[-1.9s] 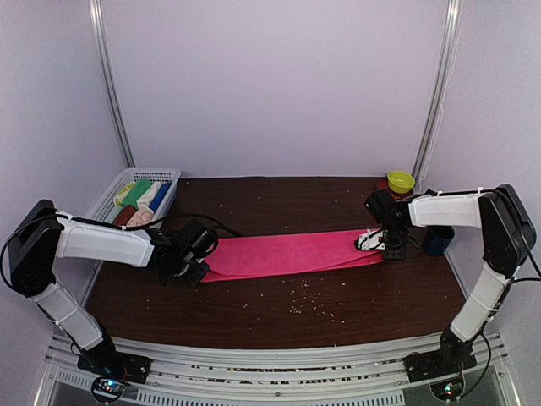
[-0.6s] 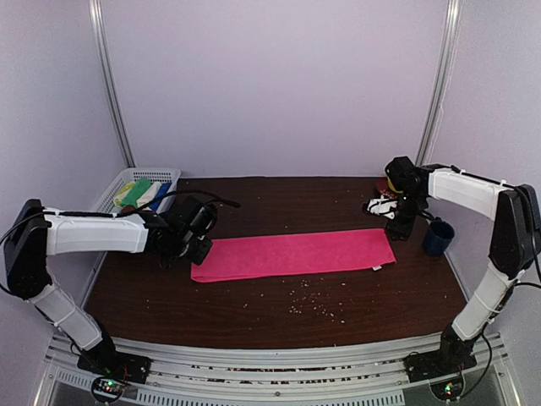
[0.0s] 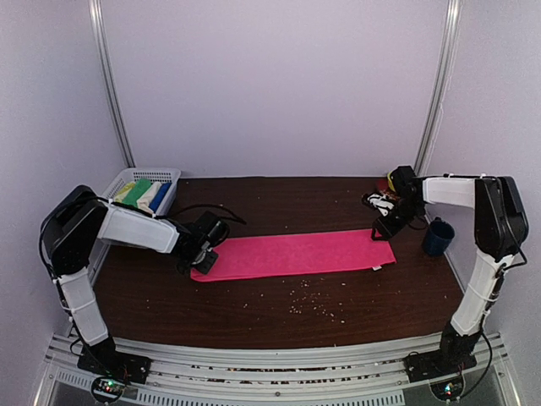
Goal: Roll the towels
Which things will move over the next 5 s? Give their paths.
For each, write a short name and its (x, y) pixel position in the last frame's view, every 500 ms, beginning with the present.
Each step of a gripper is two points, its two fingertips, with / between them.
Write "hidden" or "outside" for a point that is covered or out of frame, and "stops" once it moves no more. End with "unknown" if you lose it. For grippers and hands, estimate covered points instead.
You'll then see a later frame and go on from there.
pink towel: (293, 255) (293, 255) (293, 255) (293, 255) (293, 255) (311, 254) (314, 253) (300, 251) (278, 253) (271, 254) (271, 256)
left gripper: (201, 272)/(207, 271) (201, 272)/(207, 271) (201, 271)/(207, 271) (200, 268)/(206, 268) (200, 269)/(205, 269) (194, 269)/(200, 268) (195, 270)/(201, 270) (195, 271)/(201, 270) (195, 260)/(201, 240) (194, 263)/(201, 241) (196, 265)/(203, 243)
right gripper: (372, 239)/(382, 240) (379, 245)/(386, 239) (381, 250)/(385, 240) (379, 247)/(382, 242) (377, 246)/(381, 241) (400, 239)/(403, 235) (393, 231)/(396, 227) (343, 216)/(345, 212) (271, 224)/(274, 219) (241, 230)/(244, 227) (232, 244)/(234, 240)

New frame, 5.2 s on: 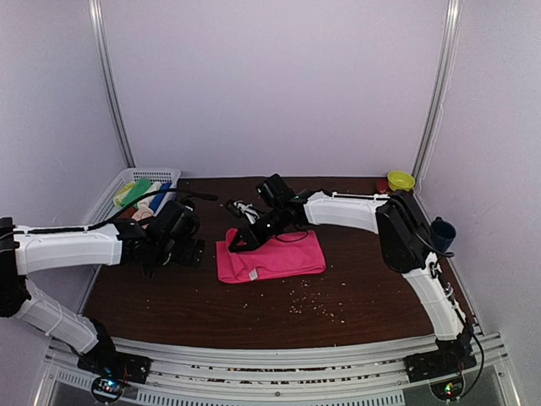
left gripper: (197, 266)/(204, 244) (211, 266)/(216, 244) (231, 268)/(237, 252) (247, 271)/(254, 261) (244, 278)/(250, 268) (242, 278)/(249, 267) (241, 272)/(248, 260) (240, 278)/(246, 267) (240, 278)/(246, 267) (236, 278)/(241, 268) (231, 273)/(236, 261)
right gripper: (229, 250)/(232, 245) (231, 240)/(237, 234) (271, 228)/(277, 220) (304, 218)/(310, 211) (304, 222)/(310, 214) (304, 222)/(310, 214) (304, 222)/(310, 215) (304, 222)/(310, 215) (304, 223)/(310, 215) (303, 225)/(309, 217) (304, 233)/(310, 224)

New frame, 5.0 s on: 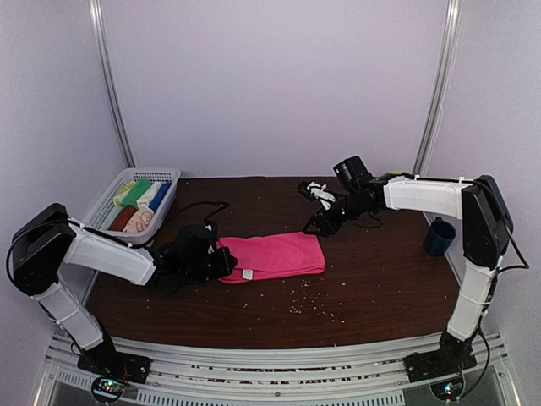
left gripper: (232, 272)/(237, 261) (226, 280)/(230, 271) (225, 281)/(229, 274) (225, 281)/(229, 272) (223, 261)/(227, 249) (221, 260)/(226, 249) (223, 256)/(227, 246) (221, 258)/(224, 249) (221, 255)/(223, 246) (221, 252)/(224, 243) (223, 252)/(227, 243)
right gripper: (303, 232)/(309, 223) (306, 246)/(311, 235) (307, 249)/(312, 237) (308, 251)/(313, 238) (309, 256)/(315, 243) (313, 263)/(318, 249) (313, 265)/(318, 251) (312, 269)/(317, 255) (316, 272)/(320, 260) (315, 271)/(319, 257) (312, 264)/(317, 249)

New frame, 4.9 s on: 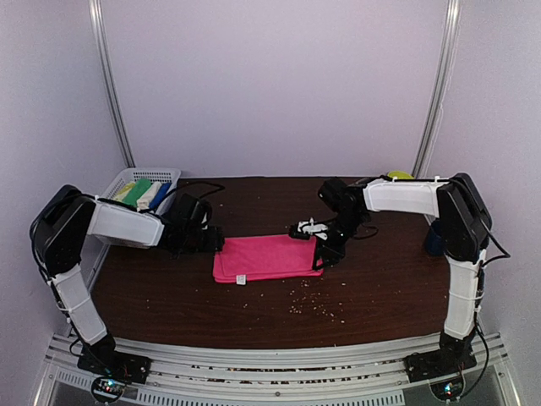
left gripper: (221, 250)/(224, 242) (240, 260)/(247, 249) (239, 279)/(243, 270) (239, 278)/(244, 265) (239, 271)/(242, 249) (229, 262)/(230, 240) (222, 264)/(224, 241) (216, 266)/(217, 243) (205, 267)/(206, 245) (195, 269)/(194, 246) (190, 272)/(189, 249)
right gripper: (314, 269)/(318, 253) (303, 229)/(309, 220) (302, 238)/(306, 232) (312, 236)/(316, 228) (317, 236)/(321, 225) (316, 238)/(322, 229) (313, 257)/(317, 249) (305, 272)/(310, 265) (275, 266)/(285, 264) (245, 261)/(260, 263) (244, 243)/(261, 250)

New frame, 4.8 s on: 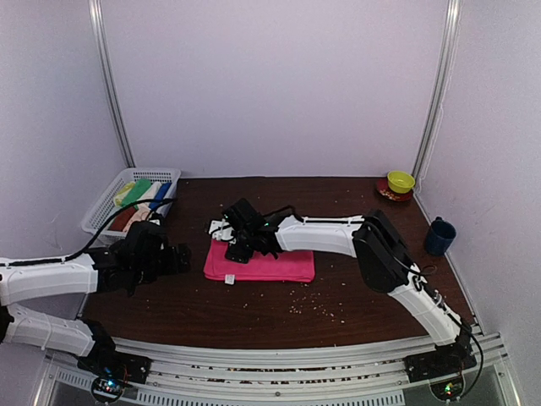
pink towel: (260, 259) (282, 241) (298, 228) (298, 228) (298, 229) (298, 232) (298, 241) (297, 256) stops
left gripper: (188, 270)/(188, 247) (193, 276)/(192, 253) (208, 279)/(212, 258) (247, 277)/(264, 263) (272, 283)/(279, 263) (272, 281)/(278, 267) (269, 287)/(275, 279) (262, 300)/(278, 294) (262, 299)/(281, 296) (264, 297)/(283, 295) (268, 308)/(267, 296)
right gripper: (227, 257)/(245, 262) (270, 223)/(284, 232) (311, 203)/(326, 217) (346, 216)/(367, 230) (352, 234)/(375, 248) (351, 256)/(376, 266) (345, 284)/(356, 267) (340, 308)/(330, 268) (334, 313)/(320, 276) (326, 310)/(318, 286) (331, 299)/(324, 285)

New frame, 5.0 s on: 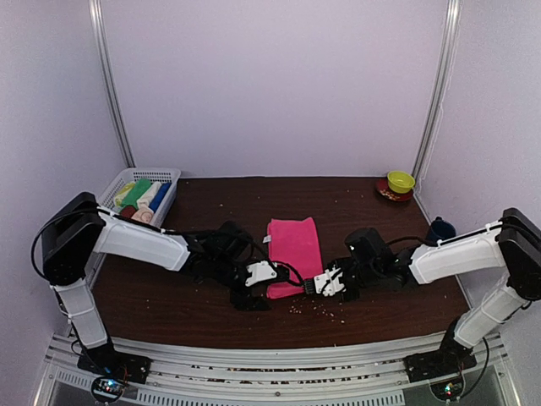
left gripper: (269, 309)/(265, 296) (277, 316)/(271, 307) (281, 317)/(276, 310) (270, 313)/(278, 303) (270, 309)/(281, 300) (274, 304)/(284, 298) (275, 301)/(283, 297) (276, 297)/(288, 291) (280, 291)/(295, 284) (278, 293)/(291, 285) (277, 293)/(290, 285)
right gripper: (331, 298)/(325, 285) (325, 290)/(327, 283) (322, 286)/(329, 282) (325, 285)/(331, 282) (326, 285)/(331, 282) (325, 284)/(330, 282) (325, 284)/(329, 282) (325, 284)/(329, 282) (325, 284)/(329, 282) (326, 282)/(330, 280) (329, 276)/(333, 271)

